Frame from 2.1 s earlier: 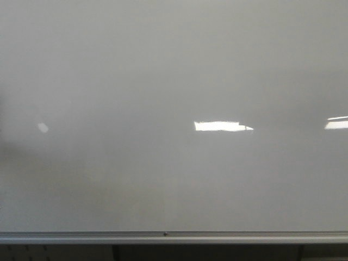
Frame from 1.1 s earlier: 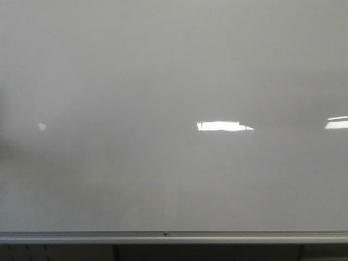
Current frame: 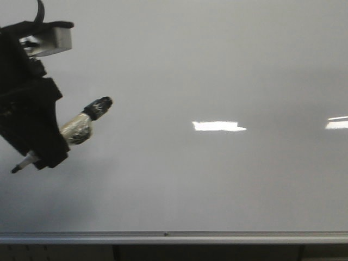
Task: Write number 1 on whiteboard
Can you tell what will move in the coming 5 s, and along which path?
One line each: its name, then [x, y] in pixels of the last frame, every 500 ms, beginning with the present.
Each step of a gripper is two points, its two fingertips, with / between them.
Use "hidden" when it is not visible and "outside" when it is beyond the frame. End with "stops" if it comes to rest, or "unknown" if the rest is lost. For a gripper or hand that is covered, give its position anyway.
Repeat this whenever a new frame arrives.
black-tipped whiteboard marker wrapped in tape: [65, 135] [127, 128] [135, 126] [140, 121] [139, 121] [148, 115] [204, 92] [245, 77] [240, 81] [219, 84] [220, 79]
left gripper: [59, 162]/[50, 159] [106, 170]/[109, 159] [113, 170]/[117, 158] [119, 166]/[122, 155] [119, 166]/[122, 155] [120, 160]/[124, 148] [135, 130]/[143, 116] [103, 83]/[109, 69] [24, 32]/[23, 21] outside outside
right gripper: outside outside [274, 38]/[307, 95] [187, 43]/[212, 97] [156, 69]/[179, 109] [172, 75]/[184, 97] [220, 60]/[227, 73] [254, 52]/[259, 59] [245, 61]/[249, 67] [219, 69]/[223, 74] [217, 65]/[222, 71]

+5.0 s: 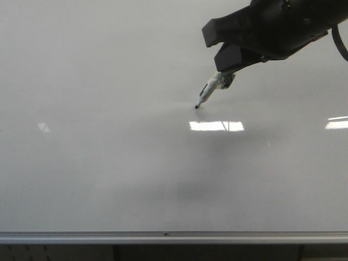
black-tipped whiteboard marker wrapped in tape: [220, 79] [218, 85] [219, 111] [217, 122] [198, 70] [164, 54] [134, 34] [132, 33] [118, 35] [21, 34] hidden
left gripper: outside outside outside outside outside outside [145, 81]/[141, 60] [164, 94]/[161, 76] [132, 84]/[128, 72] [31, 68]/[26, 62] outside
right gripper: [217, 65]/[222, 71] [214, 71]/[219, 77] [212, 94]/[218, 99] [208, 102]/[215, 108] [192, 42]/[200, 50] [164, 22]/[173, 32] outside outside outside outside outside

